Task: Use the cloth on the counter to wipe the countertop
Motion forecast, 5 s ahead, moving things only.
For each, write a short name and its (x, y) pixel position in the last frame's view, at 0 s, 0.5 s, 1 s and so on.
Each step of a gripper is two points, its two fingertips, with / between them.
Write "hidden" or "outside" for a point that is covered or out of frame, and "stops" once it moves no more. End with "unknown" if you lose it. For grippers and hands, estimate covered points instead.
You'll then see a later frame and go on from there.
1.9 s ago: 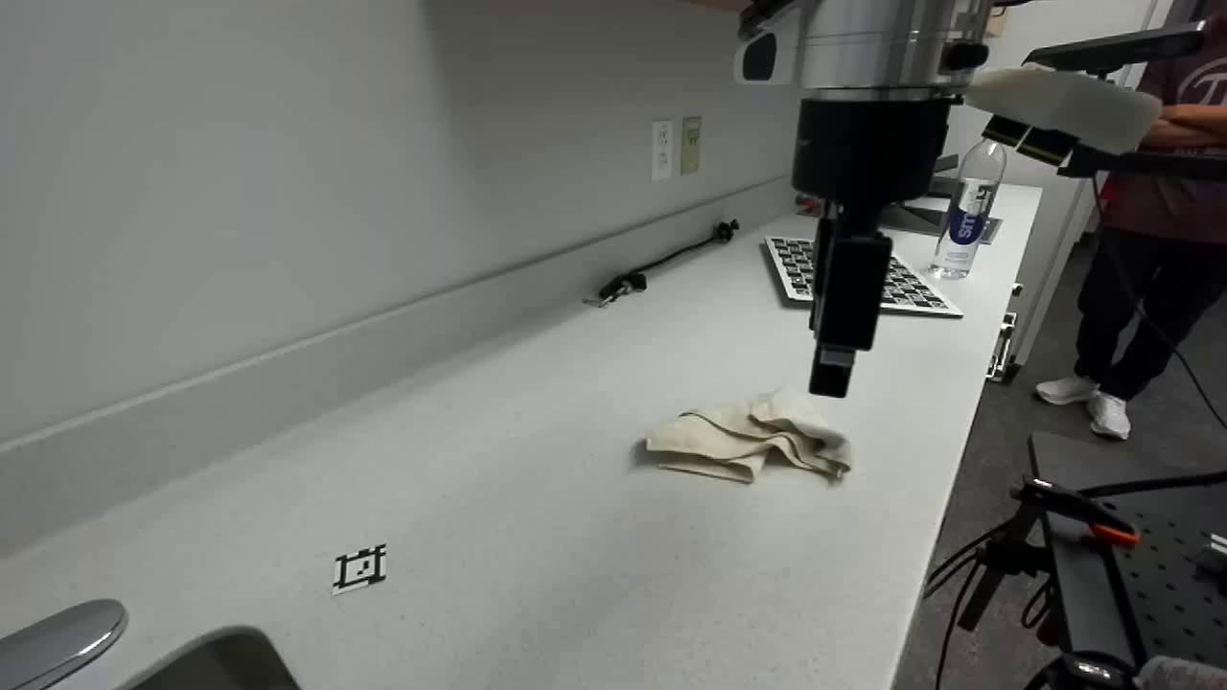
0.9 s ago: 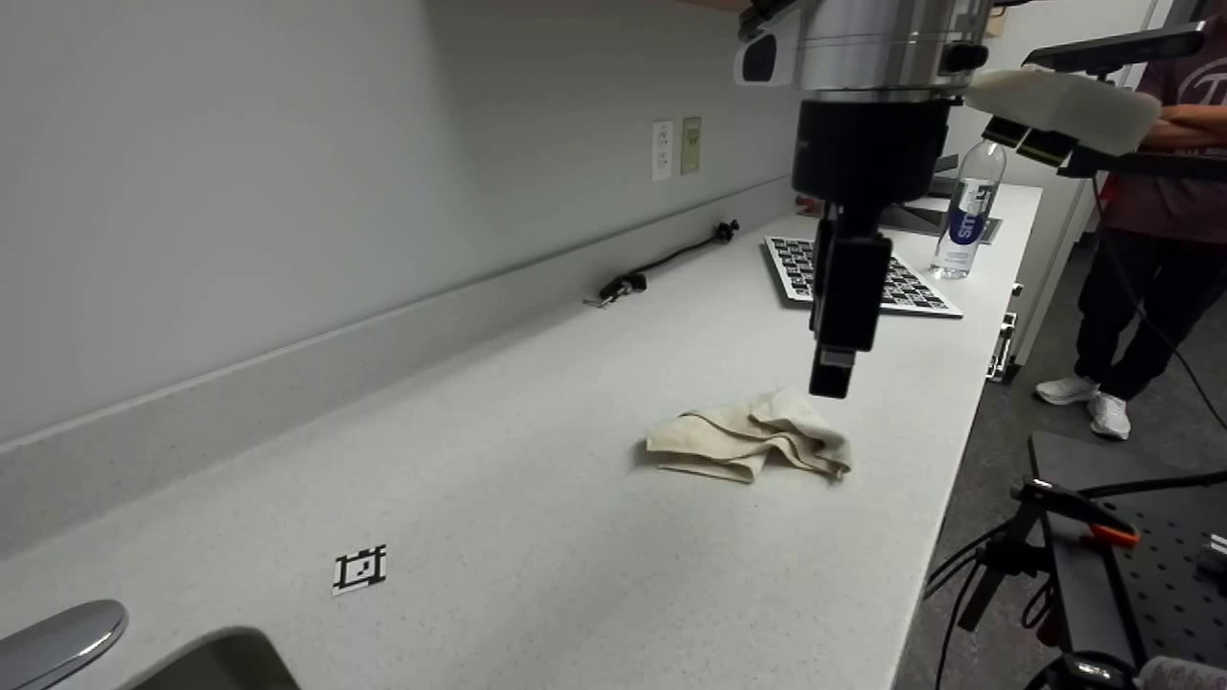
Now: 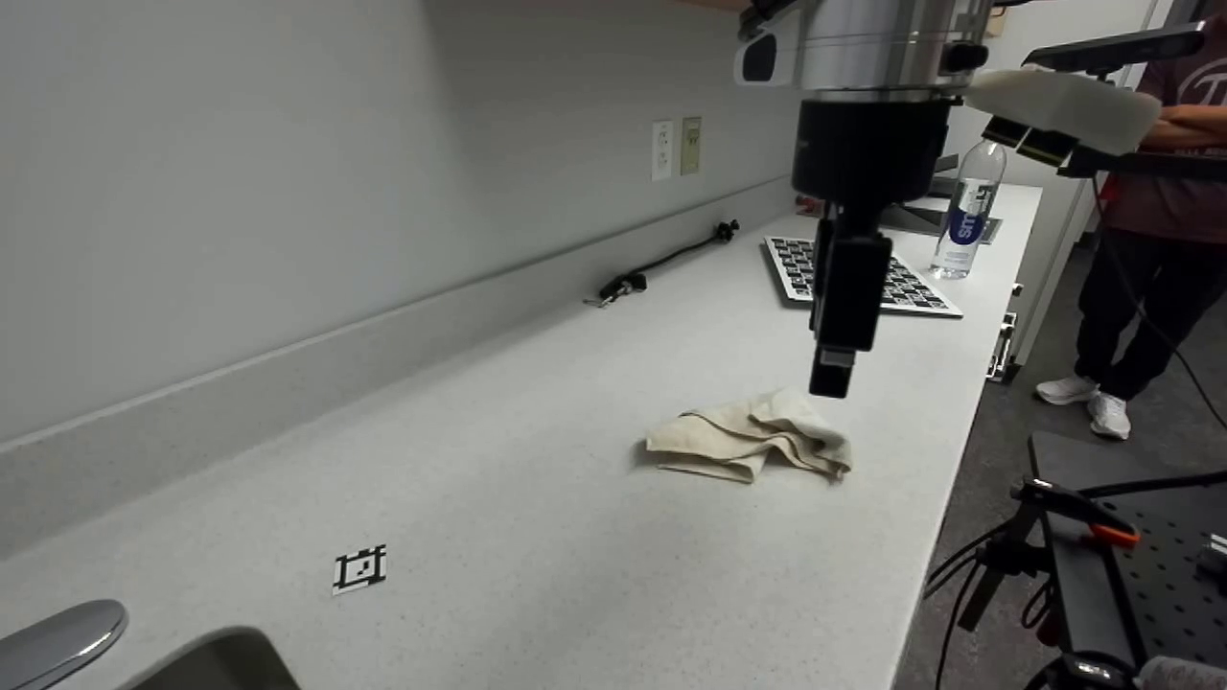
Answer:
gripper: (822, 328)/(825, 387) (822, 328)/(825, 387) (822, 328)/(825, 387) (822, 329)/(825, 388) (828, 334)/(831, 394) (838, 344)/(843, 405) (842, 342)/(846, 405) (832, 345)/(821, 405) (803, 362)/(770, 410) (817, 393)/(771, 436) (819, 400)/(771, 441)

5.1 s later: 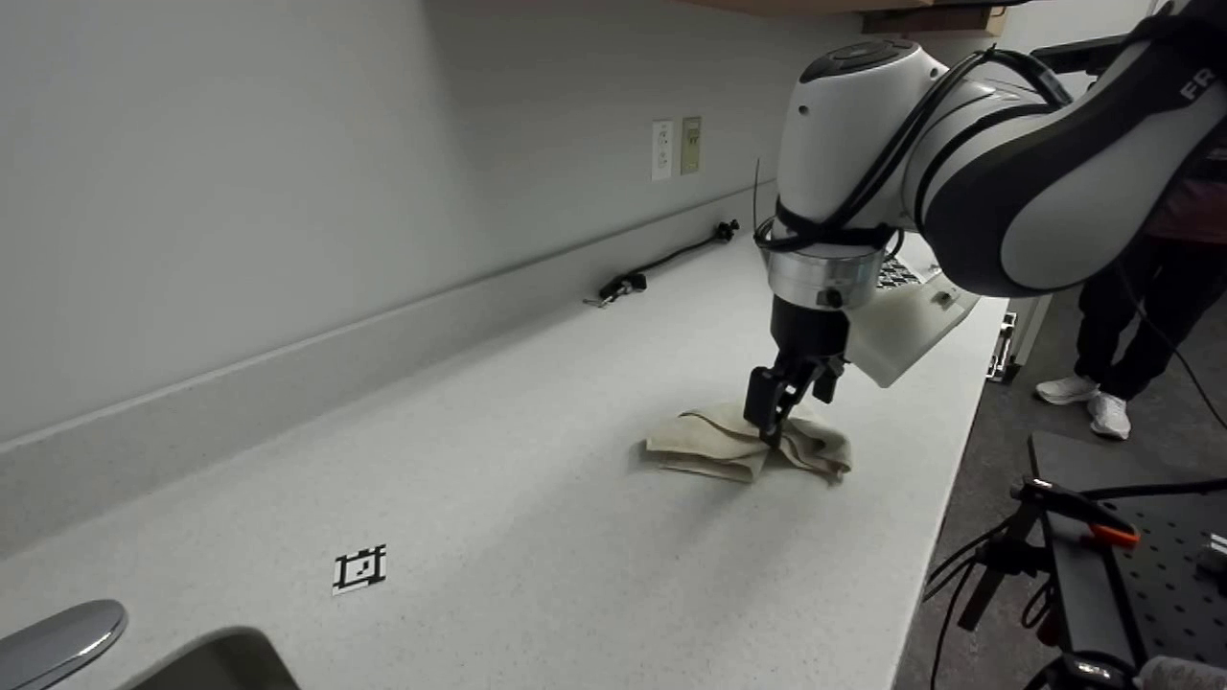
beige cloth: (754, 437) (754, 437) (754, 441) (739, 401) (725, 361) (711, 323) (703, 313) (706, 318) (698, 317) (684, 319) (670, 322)
gripper: (819, 400)/(771, 441) (796, 395)/(747, 432) (790, 425)/(742, 458) (769, 426)/(743, 443) (754, 379)/(749, 382) (730, 323)/(725, 325) (725, 308)/(720, 310) (728, 316)/(723, 318) (719, 307)/(714, 308) (699, 311)/(694, 312) (685, 330)/(681, 330)

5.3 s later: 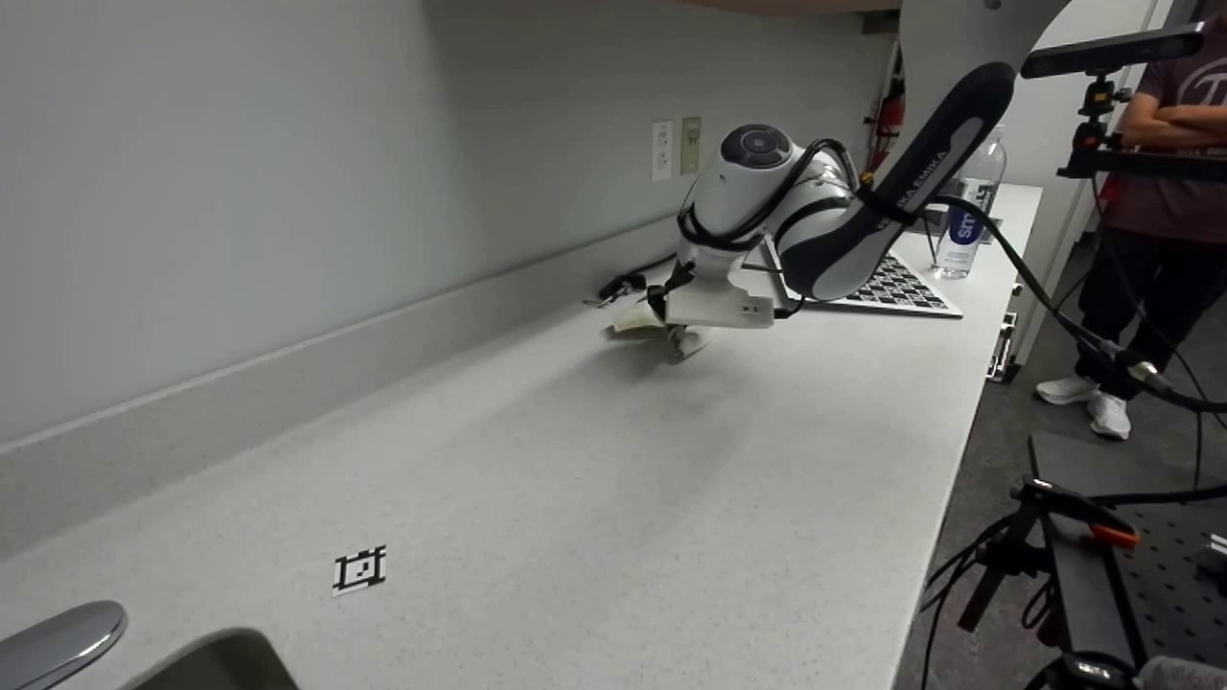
beige cloth: (663, 324) (658, 326) (658, 326) (660, 327) (662, 329) (663, 330) (661, 330) (656, 333) (641, 343) stops
gripper: (678, 331)/(674, 331) (679, 333)/(659, 332) (679, 333)/(660, 332) (690, 328)/(653, 325) (702, 304)/(651, 300) (702, 299)/(663, 296) (686, 308)/(678, 307) (675, 323)/(675, 323) (661, 335)/(660, 335) (642, 349)/(642, 349) (656, 347)/(656, 347)

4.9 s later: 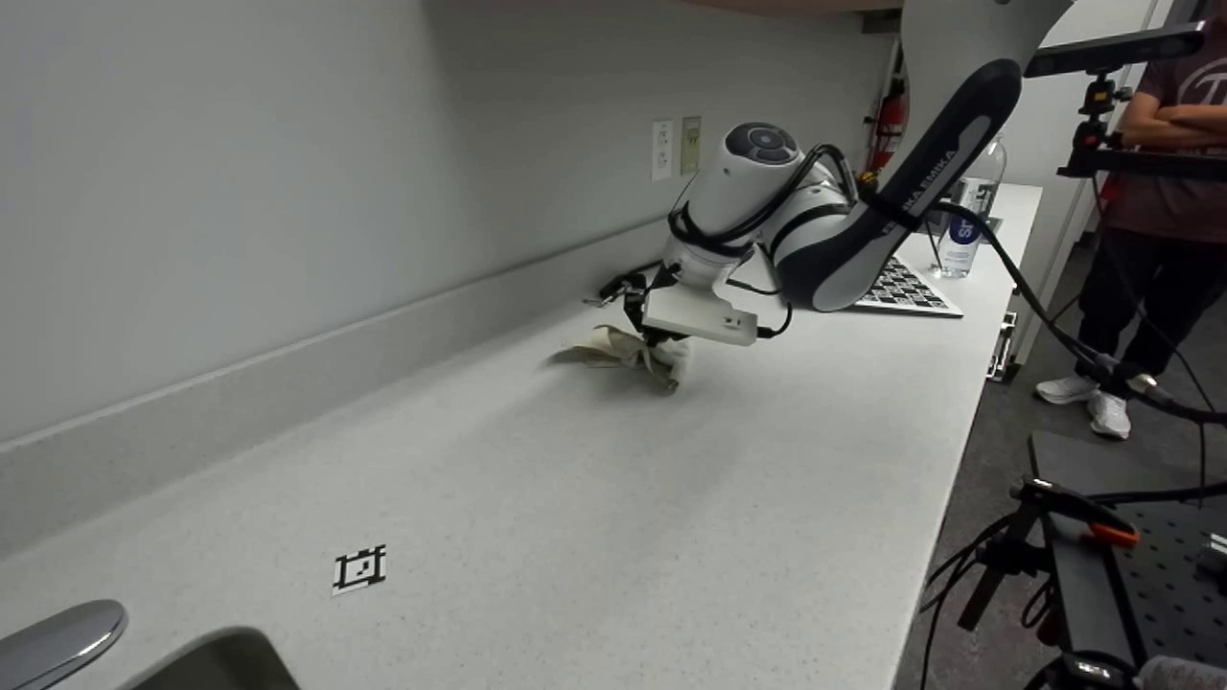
beige cloth: (627, 353) (662, 345) (702, 333) (678, 338) (623, 359) (597, 369) (631, 350) (673, 334) (645, 349) (617, 363) (625, 356)
gripper: (649, 349)/(648, 349) (690, 337)/(689, 337) (724, 327)/(724, 327) (710, 330)/(709, 330) (647, 351)/(647, 351) (621, 360)/(620, 360) (656, 340)/(655, 340) (703, 327)/(703, 327) (689, 334)/(689, 333) (631, 363)/(631, 363) (645, 354)/(645, 354)

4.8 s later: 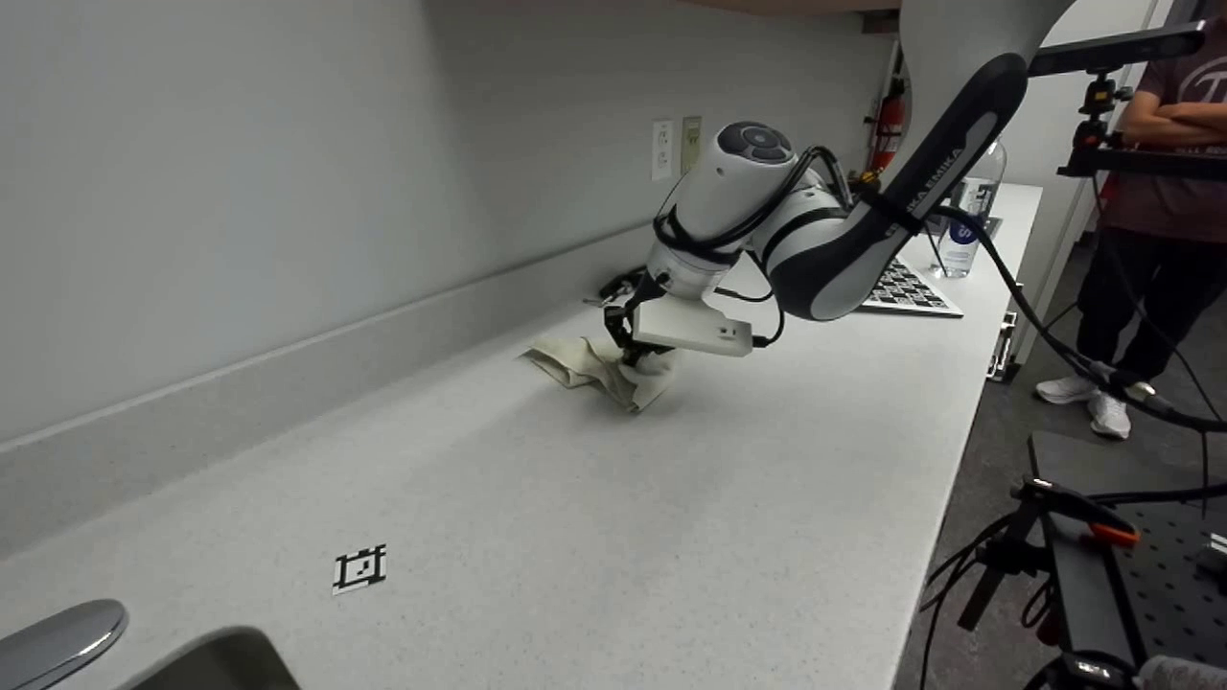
beige cloth: (606, 368) (656, 339) (700, 326) (657, 344) (626, 357) (638, 352) (694, 326) (663, 340) (631, 355) (603, 369) (619, 388)
gripper: (628, 365)/(628, 365) (687, 334)/(687, 334) (731, 321)/(730, 321) (696, 334)/(695, 334) (640, 361)/(639, 361) (664, 346)/(664, 345) (719, 322)/(718, 322) (694, 329)/(693, 329) (636, 354)/(636, 354) (627, 366)/(626, 366) (643, 382)/(642, 382)

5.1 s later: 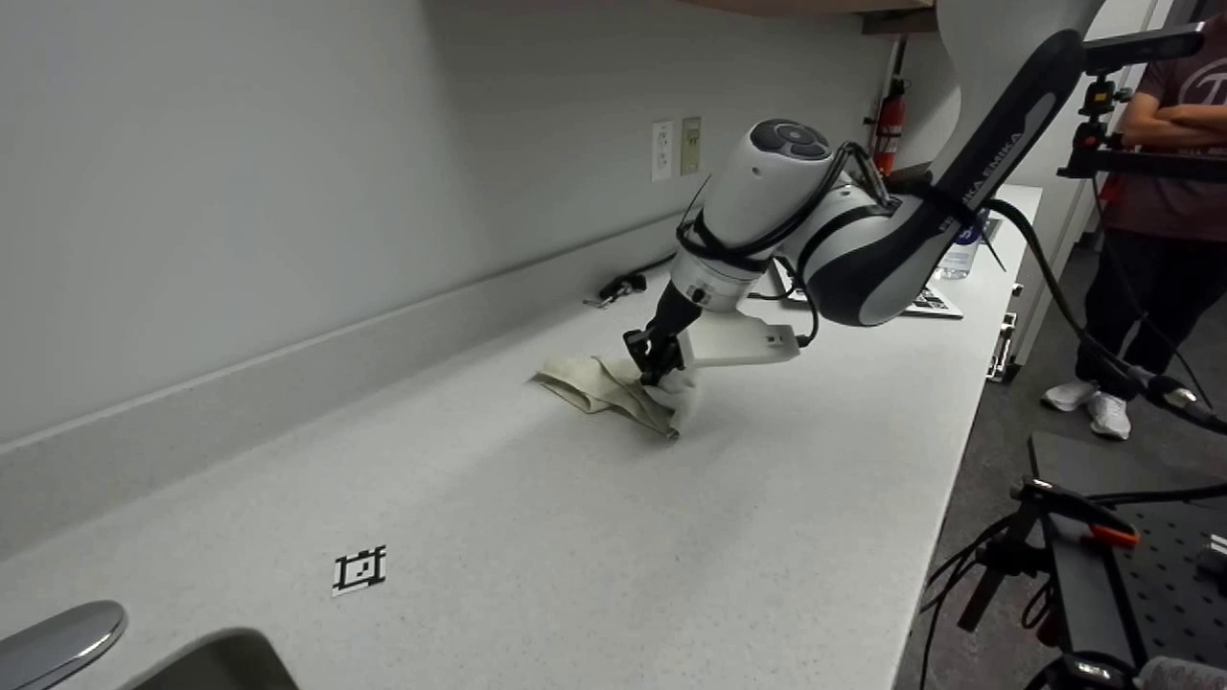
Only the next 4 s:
beige cloth: (621, 391) (655, 418) (671, 427) stops
gripper: (647, 385)/(646, 385) (678, 411)/(677, 411) (708, 404)/(707, 404) (703, 328)/(702, 328) (688, 318)/(687, 318) (681, 307)/(678, 307) (699, 295)/(666, 297) (727, 288)/(676, 288) (734, 294)/(683, 293)

